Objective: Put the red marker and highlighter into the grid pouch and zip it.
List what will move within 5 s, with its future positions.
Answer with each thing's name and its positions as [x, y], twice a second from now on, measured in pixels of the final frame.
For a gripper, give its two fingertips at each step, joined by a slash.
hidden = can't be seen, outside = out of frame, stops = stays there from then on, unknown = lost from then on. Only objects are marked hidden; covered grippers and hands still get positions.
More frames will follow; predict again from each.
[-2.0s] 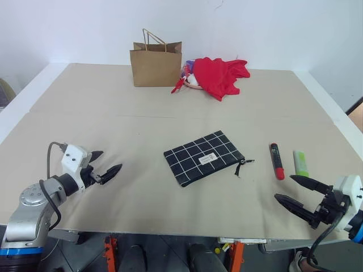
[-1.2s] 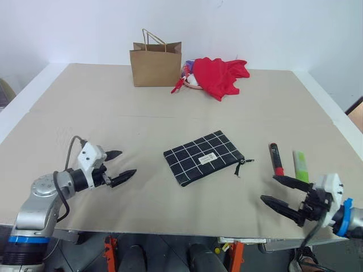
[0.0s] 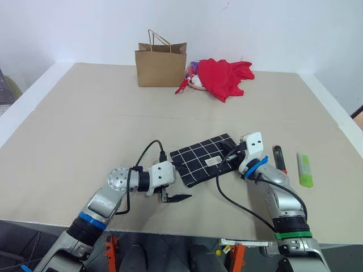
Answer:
black grid pouch: [210, 159] [211, 159] [209, 158] [205, 154] [200, 156] [199, 155] [198, 155] [202, 155] [207, 156] [211, 155] [205, 151]
left gripper: [187, 169]/[192, 196] [195, 161]/[197, 189] [200, 159]/[201, 179] [197, 165]/[199, 168] [189, 164]/[185, 167] [187, 163]/[184, 166] [187, 164]/[184, 167] [190, 162]/[187, 166] [194, 162]/[191, 165] [197, 162]/[195, 165] [191, 158]/[188, 161]
right gripper: [220, 143]/[219, 153] [220, 143]/[219, 154] [220, 142]/[219, 152] [223, 142]/[218, 152] [242, 150]/[227, 169] [245, 162]/[232, 181] [243, 167]/[237, 176] [227, 168]/[226, 171] [201, 163]/[200, 166] [178, 160]/[176, 163] [237, 135]/[224, 154]

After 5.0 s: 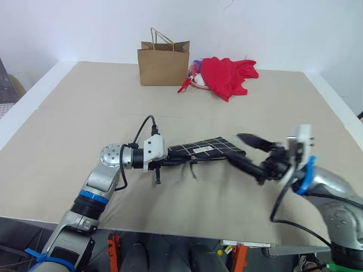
black grid pouch: [205, 151] [204, 151] [204, 152] [205, 153] [204, 158] [205, 159] [205, 159] stops
red and black marker: [284, 164] [284, 164] [283, 164] [262, 154] [242, 158] [246, 170] [249, 175] [246, 169] [223, 165] [209, 160] hidden
green highlighter: hidden hidden [308, 171] [307, 169] [314, 172] hidden hidden hidden [310, 171] [314, 173] [315, 173]
left gripper: [191, 158]/[188, 161] [188, 158]/[185, 162] [188, 159]/[185, 162] [189, 159]/[186, 163] [189, 163]/[186, 167] [189, 164]/[186, 168] [190, 164]/[186, 168] [191, 165]/[187, 168] [194, 165]/[190, 169] [192, 164]/[188, 168] [191, 164]/[187, 168]
right gripper: [237, 135]/[224, 154] [285, 155]/[260, 158] [291, 165]/[264, 165] [269, 157]/[257, 160] [248, 156]/[245, 166] [253, 167]/[251, 178] [255, 171]/[254, 182] [252, 166]/[251, 177] [234, 159]/[233, 174] [255, 151]/[250, 171] [332, 159]/[305, 157]

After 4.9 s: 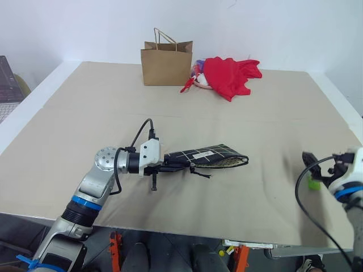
black grid pouch: [206, 157] [209, 159] [209, 158] [210, 158] [211, 158] [212, 159] [211, 160] [211, 159] [212, 158] stops
green highlighter: [313, 173] [322, 174] [252, 148] [254, 172] [248, 170] [246, 169] [253, 171] [255, 173] [254, 172] [240, 166] [228, 165]
left gripper: [190, 164]/[187, 168] [193, 164]/[189, 168] [192, 164]/[189, 168] [193, 164]/[190, 168] [195, 165]/[192, 169] [197, 166]/[193, 169] [196, 166]/[193, 169] [195, 166]/[192, 169] [196, 166]/[193, 169] [201, 165]/[198, 168] [200, 165]/[197, 168]
right gripper: [332, 154]/[303, 152] [328, 180]/[313, 176] [258, 145]/[251, 157] [258, 165]/[259, 181] [253, 162]/[253, 178] [251, 161]/[250, 177] [257, 164]/[258, 178] [260, 167]/[260, 181] [259, 165]/[260, 180] [245, 158]/[245, 172] [230, 162]/[236, 193]

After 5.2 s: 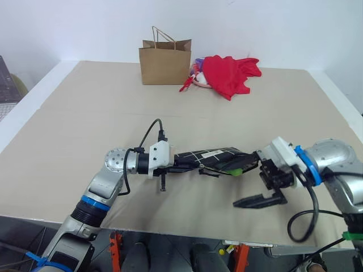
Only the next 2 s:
black grid pouch: [214, 160] [214, 159] [214, 159] [210, 158] [203, 156]
left gripper: [199, 165]/[196, 168] [200, 164]/[196, 168] [200, 164]/[196, 168] [195, 163]/[191, 167] [188, 160]/[184, 163]
right gripper: [224, 164]/[233, 204] [211, 167]/[216, 193] [205, 170]/[204, 177] [227, 166]/[227, 170] [253, 158]/[252, 164]

